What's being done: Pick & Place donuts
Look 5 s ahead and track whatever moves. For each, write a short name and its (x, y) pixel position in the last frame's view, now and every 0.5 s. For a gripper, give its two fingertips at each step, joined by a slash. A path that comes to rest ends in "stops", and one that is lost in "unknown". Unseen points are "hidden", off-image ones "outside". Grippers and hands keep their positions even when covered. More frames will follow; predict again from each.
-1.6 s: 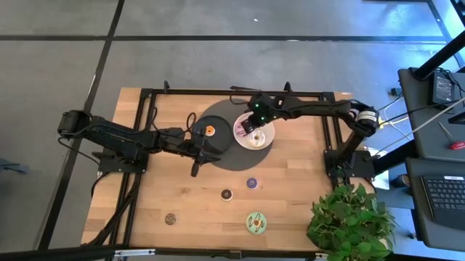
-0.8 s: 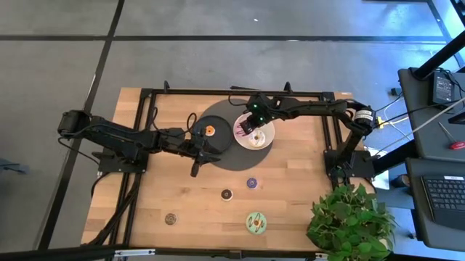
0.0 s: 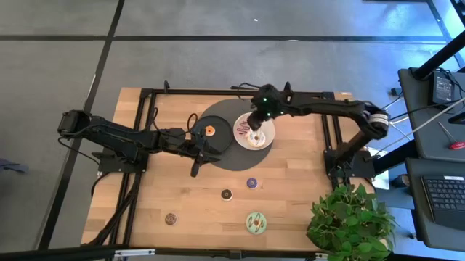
green iced donut: (256, 223) (256, 223) (256, 223) (256, 223) (255, 204) (255, 185) (257, 158) (262, 136) (263, 133) stops
robot's right gripper: (248, 120)/(250, 117) (247, 179)/(246, 173) (252, 216)/(250, 210) (255, 219)/(252, 211) (255, 219)/(253, 212) (258, 213)/(258, 213) (260, 152)/(260, 152) (266, 130)/(266, 130) (265, 130)/(264, 130) (265, 132)/(265, 132) (265, 135)/(262, 134)

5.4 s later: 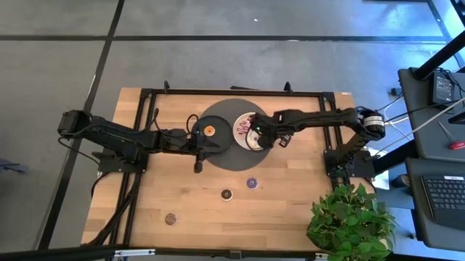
robot's left gripper: (220, 147)/(220, 152) (220, 147)/(220, 152) (220, 147)/(221, 152) (220, 154)/(220, 160) (220, 155)/(220, 159) (220, 156)/(218, 166) (221, 163)/(219, 174) (230, 183)/(229, 192) (228, 184)/(227, 192) (227, 188)/(225, 196) (226, 192)/(226, 194)
robot's right gripper: (266, 134)/(262, 130) (263, 131)/(260, 127) (253, 127)/(251, 122) (252, 171)/(250, 165) (250, 168)/(250, 162) (250, 165)/(249, 160) (256, 169)/(255, 164) (261, 163)/(260, 157) stops

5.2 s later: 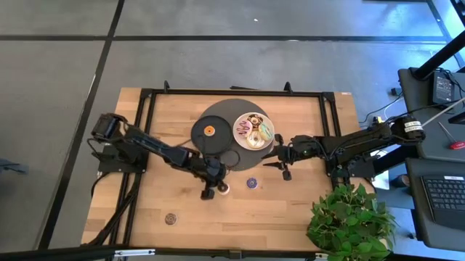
small dark chocolate donut: (223, 188) (215, 136) stops
robot's left gripper: (224, 185)/(224, 185) (214, 135)/(214, 135) (212, 137)/(212, 137) (211, 136)/(213, 138) (210, 133)/(213, 137) (203, 165)/(203, 171) (189, 199)/(185, 207) (179, 208)/(175, 215) (174, 211)/(171, 218) stops

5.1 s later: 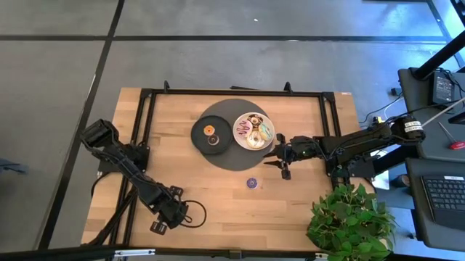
small brown sprinkled donut: hidden hidden (214, 157) (220, 132) (219, 130) (219, 131) (219, 132) hidden (219, 132) stops
robot's left gripper: (174, 214)/(172, 218) (189, 207)/(189, 208) (213, 144)/(213, 144) (219, 130)/(219, 130) (217, 129)/(217, 130) (217, 129)/(218, 129) (215, 128)/(218, 131) (240, 147)/(241, 152) (253, 170)/(254, 178) (251, 173)/(252, 182) (251, 176)/(252, 183)

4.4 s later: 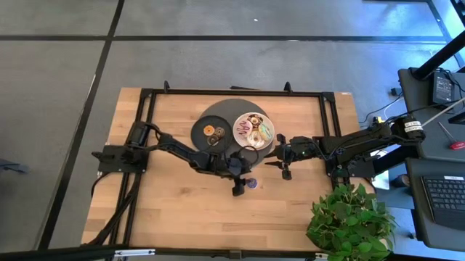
small purple donut: (251, 183) (251, 183) (247, 177) (237, 160) (226, 143) (221, 138) (218, 136) (214, 134) stops
robot's left gripper: (251, 173)/(253, 181) (251, 175)/(252, 183) (251, 178)/(251, 182) (251, 181)/(251, 181) (227, 146)/(227, 146) (214, 130)/(214, 130) stops

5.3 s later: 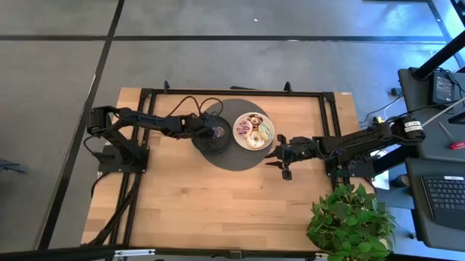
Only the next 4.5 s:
robot's left gripper: (211, 129)/(214, 131) (202, 124)/(205, 127) (201, 139)/(202, 143) (194, 151)/(194, 156) (185, 144)/(185, 149) (182, 141)/(182, 145) (182, 139)/(183, 143) stops
robot's right gripper: (265, 164)/(265, 158) (265, 164)/(265, 158) (272, 166)/(271, 160) (284, 159)/(282, 153) (289, 155)/(287, 150) (291, 155)/(290, 149) stops

